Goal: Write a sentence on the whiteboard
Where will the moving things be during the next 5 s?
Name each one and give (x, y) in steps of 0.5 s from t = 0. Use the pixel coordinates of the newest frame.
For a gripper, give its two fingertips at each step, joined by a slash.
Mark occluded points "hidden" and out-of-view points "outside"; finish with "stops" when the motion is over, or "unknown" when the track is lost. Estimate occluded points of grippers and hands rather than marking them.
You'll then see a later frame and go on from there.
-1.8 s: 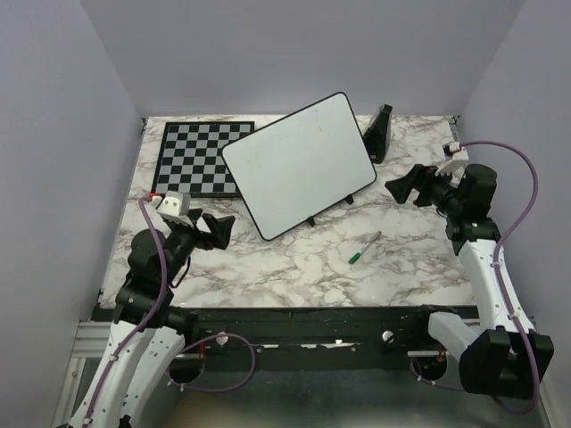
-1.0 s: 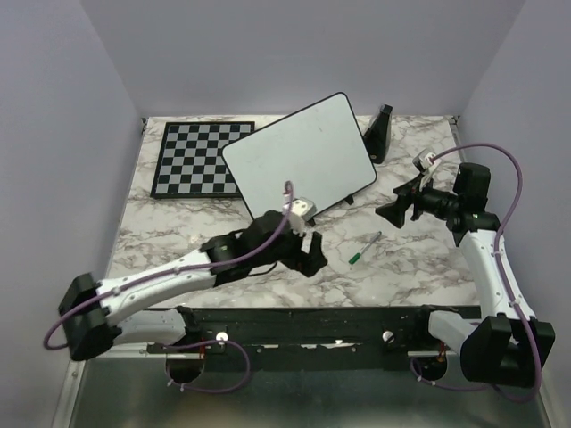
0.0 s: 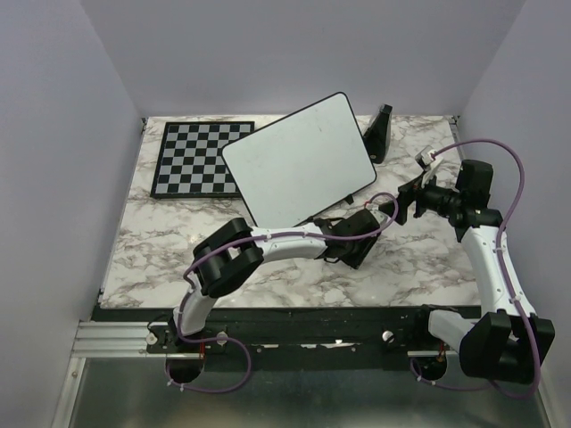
robot's left gripper: (353, 258)/(360, 263) (353, 258)/(355, 259) (352, 258)/(352, 258) (333, 258)/(333, 258) (332, 250)/(332, 250) (333, 248)/(333, 248) (336, 247)/(336, 247) (337, 248)/(337, 248) (316, 240)/(337, 256) (325, 251)/(339, 268) (338, 256)/(338, 257)
robot's right gripper: (380, 206)/(399, 189) (382, 206)/(400, 190) (382, 205)/(400, 189) (377, 211)/(392, 198) (357, 219)/(367, 214) (347, 221)/(358, 224) (345, 223)/(352, 227) (343, 226)/(344, 226) (345, 218)/(345, 217) (338, 229)/(338, 228) (338, 233)/(338, 232)

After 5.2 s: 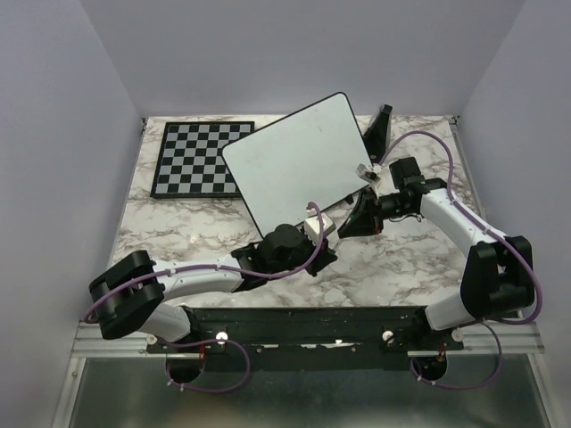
white marker pen: (344, 231) (334, 244) (328, 255) (328, 255) (327, 256) (327, 256) (326, 256) (324, 257) (323, 257) (323, 255) (323, 252)
robot's left gripper: (337, 256)/(337, 256) (325, 260)/(325, 260) (316, 270)/(316, 270) (314, 272)/(314, 272) (317, 272)/(317, 272) (316, 271)/(316, 272) (313, 272)/(313, 272) (310, 273)/(310, 273) (307, 275)/(307, 275) (308, 273)/(308, 273) (313, 274)/(313, 275)
robot's right gripper: (338, 234)/(338, 233) (339, 248)/(332, 235) (337, 262)/(329, 248) (332, 263)/(326, 250) (330, 262)/(324, 250) (330, 264)/(324, 252) (331, 265)/(324, 253) (331, 267)/(324, 255) (331, 268)/(325, 256) (330, 268)/(323, 255) (327, 262)/(319, 250)

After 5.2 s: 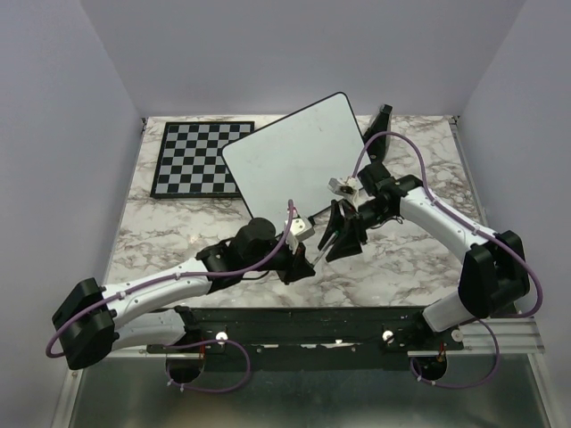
white marker pen: (323, 251) (323, 250) (323, 250) (323, 250) (322, 249) (322, 246) (323, 244) (324, 244) (326, 243) (327, 242) (325, 235)
robot's left gripper: (315, 273)/(315, 273) (316, 272)/(316, 272) (318, 271)/(318, 271) (318, 270)/(318, 270) (316, 268)/(316, 268) (317, 265)/(317, 265) (320, 263)/(321, 263) (321, 266)/(321, 266) (327, 260)/(327, 260) stops
robot's right gripper: (326, 259)/(318, 248) (322, 254)/(317, 247) (322, 254)/(317, 248) (322, 254)/(317, 247) (322, 255)/(317, 247) (322, 254)/(317, 247) (320, 251)/(316, 246) (320, 251)/(315, 244) (319, 247)/(316, 241) (317, 243)/(316, 243) (318, 239)/(318, 238)

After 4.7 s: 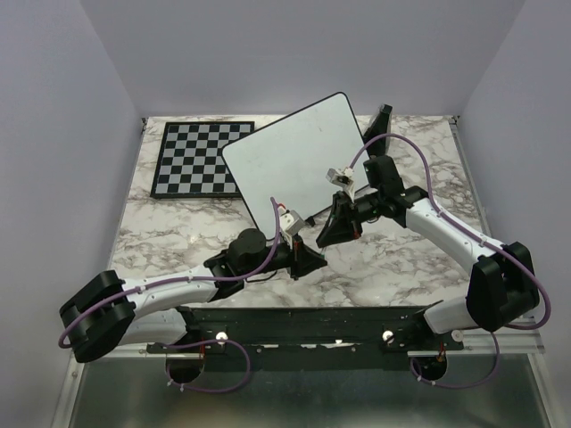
white marker pen: (327, 242) (325, 230) (340, 200) (359, 188) (358, 189) (352, 194) stops
green marker cap: (323, 257) (319, 248) (301, 266) hidden hidden hidden hidden hidden hidden (227, 243) (227, 243)
robot's left gripper: (326, 260)/(326, 260) (324, 252)/(324, 252) (304, 271)/(304, 271) (286, 263)/(286, 263) (268, 262)/(268, 262) (241, 254)/(241, 254) (230, 242)/(233, 241) (223, 244)/(234, 239) (217, 231)/(241, 222) (230, 203)/(253, 205) (223, 192)/(241, 188)
robot's right gripper: (317, 244)/(317, 243) (318, 226)/(318, 224) (334, 196)/(334, 195) (354, 180)/(355, 179) (353, 180)/(354, 179) (348, 187)/(349, 186) (348, 188)/(349, 187) (350, 188)/(351, 186) (348, 192)/(349, 191) stops

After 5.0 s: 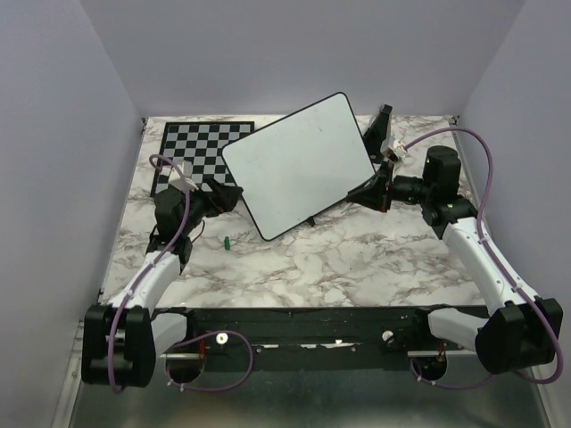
black-framed whiteboard: (299, 166) (299, 166) (299, 165) (300, 164) (297, 157) (314, 188) (349, 241) (355, 240) (358, 240) stops
white marker pen: (352, 199) (352, 199) (352, 200) (352, 201) (355, 201) (361, 206) (364, 216) (358, 221) (348, 220) stops
robot's left gripper: (223, 192)/(241, 188) (243, 179)/(252, 179) (255, 173)/(255, 173) (253, 169)/(253, 169) (247, 158)/(247, 158) (267, 189)/(267, 189) (303, 234)/(303, 234) (304, 242)/(304, 242) (308, 241)/(308, 241) stops
robot's right gripper: (348, 195)/(348, 194) (348, 196)/(348, 195) (347, 197)/(348, 195) (347, 198)/(348, 196) (348, 198)/(348, 197) (361, 194)/(362, 192) (360, 208)/(360, 206) (354, 210)/(355, 209) (342, 211)/(343, 210) stops

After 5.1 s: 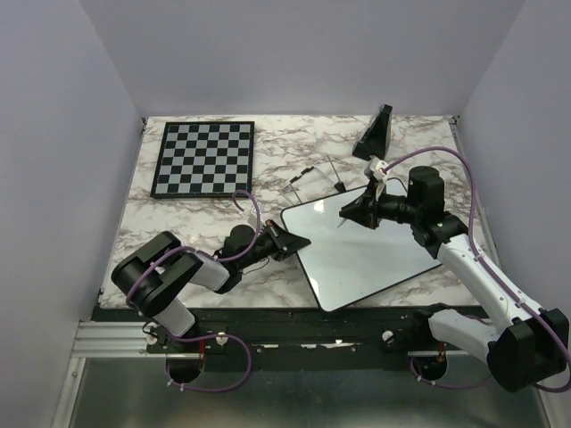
white marker pen: (347, 218) (346, 220) (346, 221) (346, 221) (345, 222) (340, 211) (334, 206) (328, 209) stops
robot's right gripper: (340, 211)/(341, 210) (340, 213)/(340, 212) (340, 215)/(340, 213) (339, 215)/(340, 213) (339, 215)/(340, 213) (334, 206)/(335, 204) (328, 198)/(328, 197) (321, 203)/(321, 202) stops

